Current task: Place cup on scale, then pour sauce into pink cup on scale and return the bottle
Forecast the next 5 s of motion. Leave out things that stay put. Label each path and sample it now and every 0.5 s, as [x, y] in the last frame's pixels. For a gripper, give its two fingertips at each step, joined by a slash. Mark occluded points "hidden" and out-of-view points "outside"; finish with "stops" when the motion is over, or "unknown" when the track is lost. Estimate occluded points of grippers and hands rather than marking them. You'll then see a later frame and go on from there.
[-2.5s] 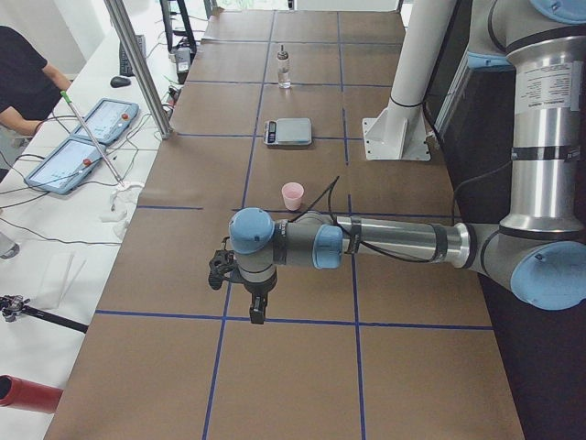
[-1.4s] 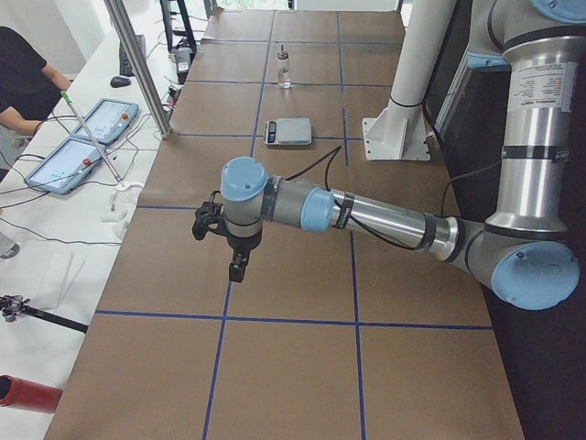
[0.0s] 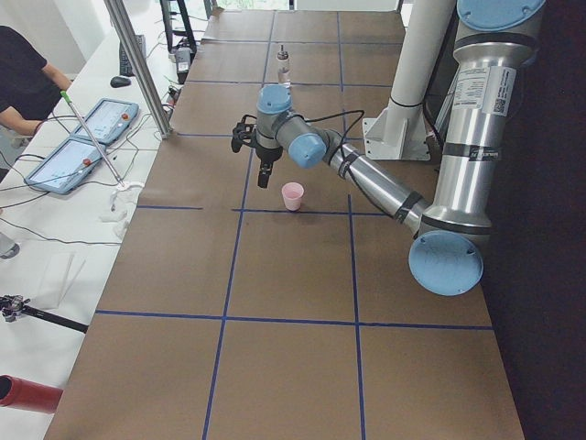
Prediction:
pink cup: [292, 196] [292, 196] [292, 196] [292, 196] [292, 195] [294, 188] [295, 182] [289, 141] [283, 117] stops
robot's left gripper: [263, 187]/[269, 164] [275, 193]/[276, 172] [286, 209]/[283, 189] [293, 210]/[290, 190] [294, 211]/[291, 191] [294, 207]/[292, 196] [297, 191]/[297, 190] [295, 147]/[295, 146] [286, 117]/[285, 117] stops

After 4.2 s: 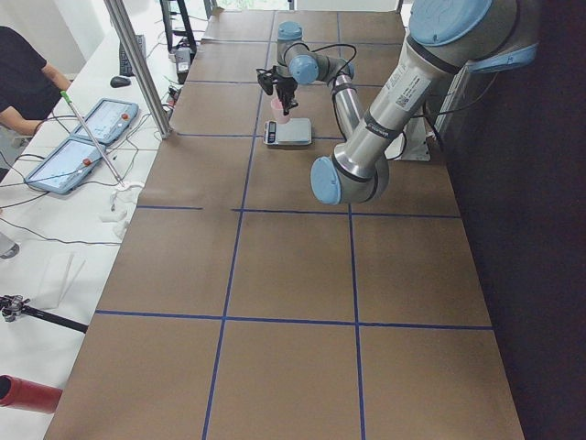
pink cup: [280, 110] [282, 112] [283, 114] [286, 116] [289, 118] stops
robot's left gripper: [286, 115]/[286, 115] [289, 116]/[288, 116] [290, 119]/[289, 119] [291, 124]/[290, 123] [293, 123]/[292, 123] [296, 124]/[295, 124] [301, 126]/[293, 117] [306, 111]/[297, 96] [294, 112]/[287, 95] [281, 129]/[279, 110] [263, 157]/[271, 139]
robot's right gripper: [292, 2]/outside [292, 2]/outside [292, 1]/outside [291, 1]/outside [290, 0]/outside [290, 0]/outside [290, 0]/outside outside outside [297, 7]/[298, 2] [301, 39]/[304, 33]

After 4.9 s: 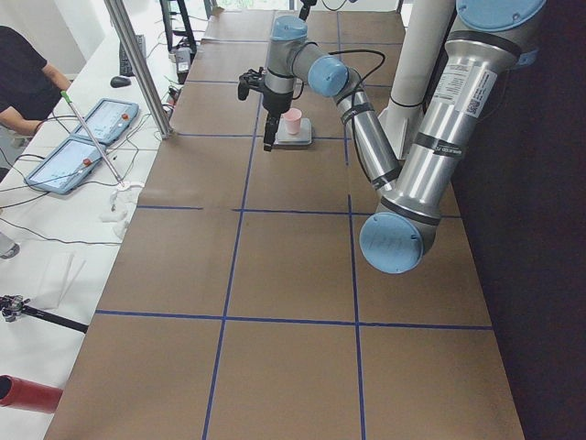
robot's left gripper: [267, 151]/[272, 133] [255, 189]/[273, 173] [251, 206]/[271, 190] [240, 212]/[259, 196] [237, 231]/[256, 213] [232, 239]/[252, 222] [232, 240]/[251, 223] [229, 239]/[248, 223] [227, 239]/[247, 223] stops
robot's right gripper: [300, 34]/[303, 28] [307, 54]/[309, 45] [305, 66]/[304, 57] [302, 69]/[300, 59] [298, 73]/[296, 62] [296, 76]/[294, 65] [289, 79]/[288, 68] [285, 76]/[284, 64] [283, 76]/[283, 64] stops

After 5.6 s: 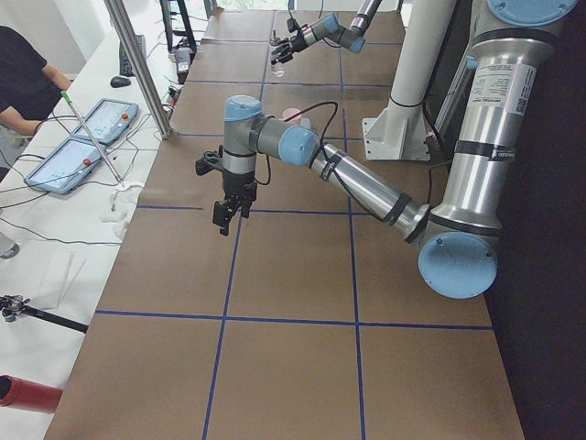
clear glass sauce bottle: [277, 57] [274, 46] [273, 46] [276, 51] [279, 55] [279, 65] [279, 75] stops
robot's left gripper: [225, 234]/[244, 219] [231, 243]/[250, 226] [247, 260]/[267, 239] [240, 302]/[258, 277] [237, 320]/[254, 292] [235, 319]/[252, 290] [235, 319]/[252, 290] [233, 318]/[250, 290] [232, 317]/[249, 289] [232, 318]/[249, 290] [228, 321]/[245, 292]
robot's right gripper: [273, 64]/[272, 56] [271, 53]/[270, 44] [269, 56]/[267, 44] [272, 63]/[270, 49] [273, 64]/[271, 48] [274, 75]/[272, 60] [274, 86]/[272, 72] [274, 83]/[273, 69] [275, 82]/[275, 69] stops

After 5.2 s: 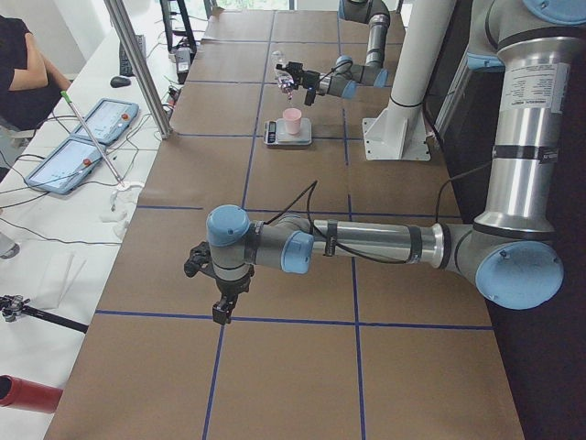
clear glass sauce bottle: [284, 76] [284, 74] [284, 72] [285, 76] [286, 77] [286, 75] [286, 73] [284, 71] [278, 68] [279, 64] [281, 61]
robot's left gripper: [228, 320]/[245, 292] [226, 320]/[243, 292] [225, 319]/[242, 291] [224, 317]/[241, 289] [223, 316]/[241, 288] [223, 316]/[240, 288] [222, 314]/[239, 286] [222, 308]/[240, 281] [222, 303]/[240, 275] stops
robot's right gripper: [276, 77]/[277, 67] [276, 73]/[277, 65] [277, 73]/[278, 63] [277, 76]/[278, 65] [278, 81]/[278, 67] [278, 83]/[278, 68] [279, 84]/[278, 69] [281, 80]/[279, 67] [273, 76]/[273, 65] [271, 70]/[272, 63] [276, 64]/[277, 57]

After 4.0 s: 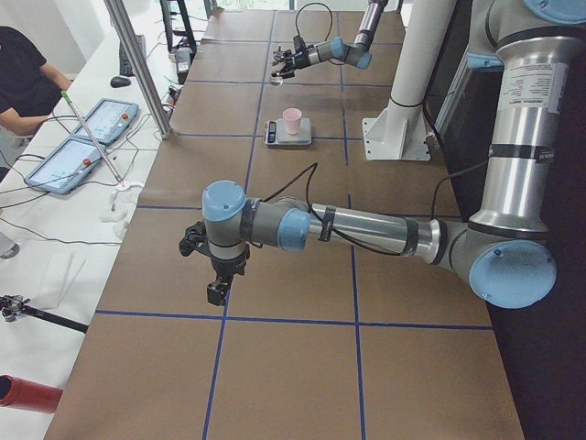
clear glass sauce bottle: [277, 68] [279, 64] [281, 60] [283, 57] [287, 63] [289, 66] stops
robot's right gripper: [273, 75]/[272, 65] [272, 70]/[272, 62] [276, 64]/[277, 56] [279, 64]/[281, 56] [282, 70]/[284, 63] [284, 73]/[286, 65] stops

